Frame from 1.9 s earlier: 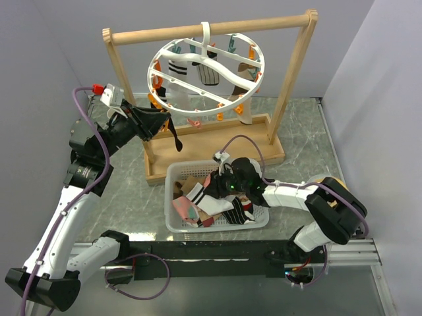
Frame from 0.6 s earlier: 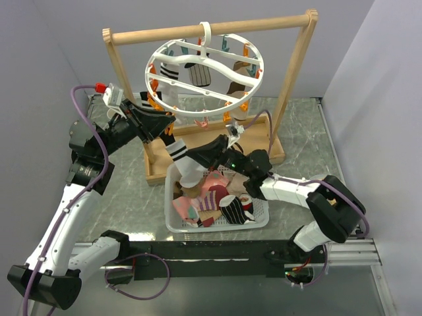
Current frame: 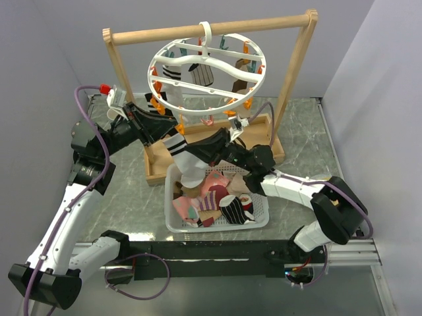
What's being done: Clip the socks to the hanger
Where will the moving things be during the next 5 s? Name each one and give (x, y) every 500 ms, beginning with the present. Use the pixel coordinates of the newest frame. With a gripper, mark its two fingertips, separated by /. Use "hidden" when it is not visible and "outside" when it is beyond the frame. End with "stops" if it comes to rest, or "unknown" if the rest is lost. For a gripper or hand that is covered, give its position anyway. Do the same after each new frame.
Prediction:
white sock with black stripes: (186, 161) (199, 168) (210, 164) (215, 159) (215, 162) (208, 168) (200, 170) (195, 171) (186, 166) (180, 165) (181, 169)
pink clothespin: (208, 121) (195, 119) (190, 117) (193, 118) (195, 118) (195, 118) stops
orange clothespin: (180, 126) (167, 112) (163, 108) (162, 105) (166, 98) (169, 104) (168, 110) (166, 112) stops
robot's left gripper: (175, 119)/(177, 121) (166, 117)/(175, 122) (162, 119)/(173, 132) (185, 114)/(193, 122) (182, 109)/(187, 114) (170, 150)/(178, 164) (175, 148)/(179, 160) (175, 148)/(176, 153) (172, 153)/(173, 153) stops
robot's right gripper: (185, 145)/(185, 145) (190, 153)/(190, 153) (208, 145)/(208, 145) (212, 144)/(212, 144) (211, 148)/(211, 148) (204, 152)/(204, 152) (197, 154)/(197, 154) (190, 157)/(190, 157) (190, 153)/(196, 144) (189, 130)/(208, 114) (182, 121)/(203, 105)

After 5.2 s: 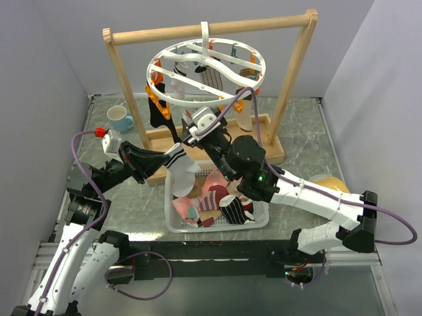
white sock with black stripes: (182, 169) (184, 163) (185, 156) (187, 153) (188, 161) (194, 161) (195, 156) (195, 155) (195, 154) (192, 157) (194, 173)
pink clothespin: (190, 117) (194, 117) (198, 116) (200, 117) (197, 120) (195, 121) (192, 123) (192, 123) (193, 124) (193, 122) (192, 117)
orange clothespin: (164, 111) (168, 112) (172, 113) (174, 113) (171, 114) (169, 113) (162, 113) (160, 113) (160, 113) (162, 114) (164, 116)
robot's left gripper: (169, 154)/(169, 154) (169, 155)/(169, 155) (170, 151)/(170, 152) (177, 135)/(178, 136) (181, 145)/(182, 146) (187, 137)/(187, 138) (190, 131)/(190, 131) (190, 129)/(191, 130) (190, 129)/(190, 130) (181, 118)/(188, 133) (170, 131)/(179, 149)
robot's right gripper: (183, 117)/(200, 104) (185, 111)/(195, 104) (193, 113)/(199, 108) (193, 117)/(197, 113) (192, 117)/(195, 113) (190, 117)/(194, 113) (186, 120)/(189, 115) (185, 121)/(188, 116) (187, 122)/(190, 117) (187, 130)/(195, 118) (203, 140)/(212, 126)

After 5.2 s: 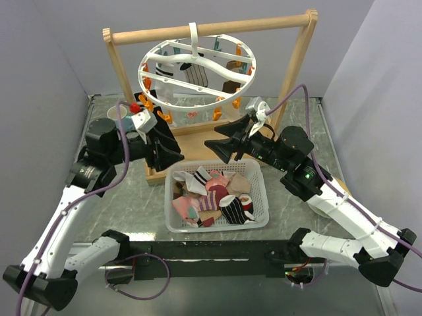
pink clothespin: (192, 115) (196, 123) (194, 122) (195, 120) stops
robot's left gripper: (177, 143)/(184, 156) (189, 164)/(196, 176) (191, 171)/(198, 182) (201, 166)/(204, 171) (197, 156)/(203, 162) (196, 173)/(199, 176) (197, 174)/(202, 179) (197, 168)/(204, 173) (194, 169)/(202, 176) (196, 172)/(204, 178) (206, 171)/(206, 172)
robot's right gripper: (205, 141)/(215, 128) (218, 178)/(227, 169) (228, 168)/(238, 158) (229, 168)/(237, 159) (227, 171)/(235, 162) (226, 173)/(234, 164) stops

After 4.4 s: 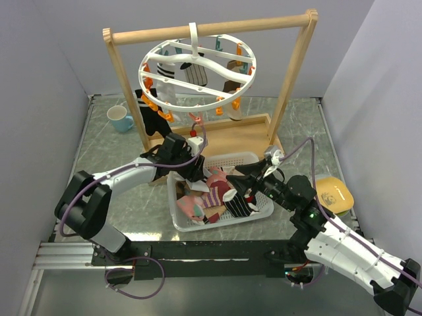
white sock with black stripes: (194, 178) (194, 178) (189, 184) (186, 186) (185, 188) (184, 188) (183, 188) (181, 175) (173, 166) (181, 158) (182, 162)
pink clothespin: (196, 118) (198, 118) (196, 118) (196, 118) (196, 117) (195, 117) (195, 117) (198, 119) (196, 121) (194, 128) (191, 129)
robot's left gripper: (196, 172)/(203, 178) (206, 173)/(206, 173) (191, 179)/(191, 179) (186, 181)/(187, 181) (184, 182)/(184, 182) (184, 182)/(184, 182) (183, 182)/(183, 182) (182, 166)/(182, 166) (184, 146)/(184, 146) (188, 144)/(188, 144) (190, 142)/(190, 142)
robot's right gripper: (227, 175)/(235, 167) (227, 175)/(234, 167) (207, 150)/(221, 130) (183, 135)/(203, 112) (187, 121)/(208, 103) (184, 116)/(204, 102) (183, 111)/(198, 104) (185, 115)/(193, 110) (191, 116)/(195, 113) (187, 115)/(190, 113) (184, 118)/(187, 115)

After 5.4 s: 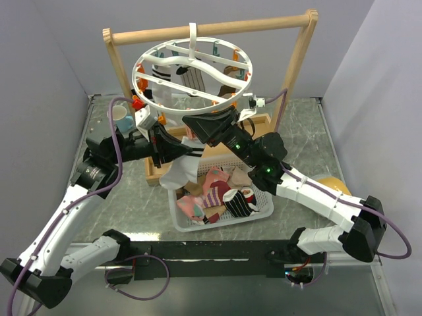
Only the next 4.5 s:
white sock with black stripes: (183, 163) (183, 163) (184, 165) (185, 162) (185, 163) (184, 162) (182, 159) (181, 156) (213, 151) (243, 147)
round white clip hanger: (193, 75) (192, 76) (191, 76) (191, 76) (191, 76) (191, 76) (192, 75) (191, 73) (192, 68) (193, 65)
pink clothespin: (190, 130) (188, 130) (187, 130) (187, 130) (187, 130) (188, 130) (189, 128) (189, 125) (209, 123) (228, 120)
orange clothespin: (161, 119) (160, 119) (160, 118) (161, 118) (160, 118) (161, 118) (162, 118) (165, 117) (180, 120) (195, 124)
robot's left gripper: (192, 148)/(192, 148) (192, 148)/(192, 149) (194, 149)/(194, 150) (195, 148)/(195, 148) (194, 146)/(195, 147) (194, 146)/(194, 146) (192, 142)/(192, 142) (189, 137)/(190, 138) (174, 130)/(186, 143) (162, 135)/(179, 147)
robot's right gripper: (183, 118)/(185, 116) (181, 118)/(183, 116) (181, 118)/(183, 116) (181, 119)/(182, 116) (181, 119)/(182, 116) (181, 119)/(182, 116) (181, 120)/(183, 117) (182, 136)/(193, 123) (204, 150)/(223, 137) (226, 155)/(249, 145)

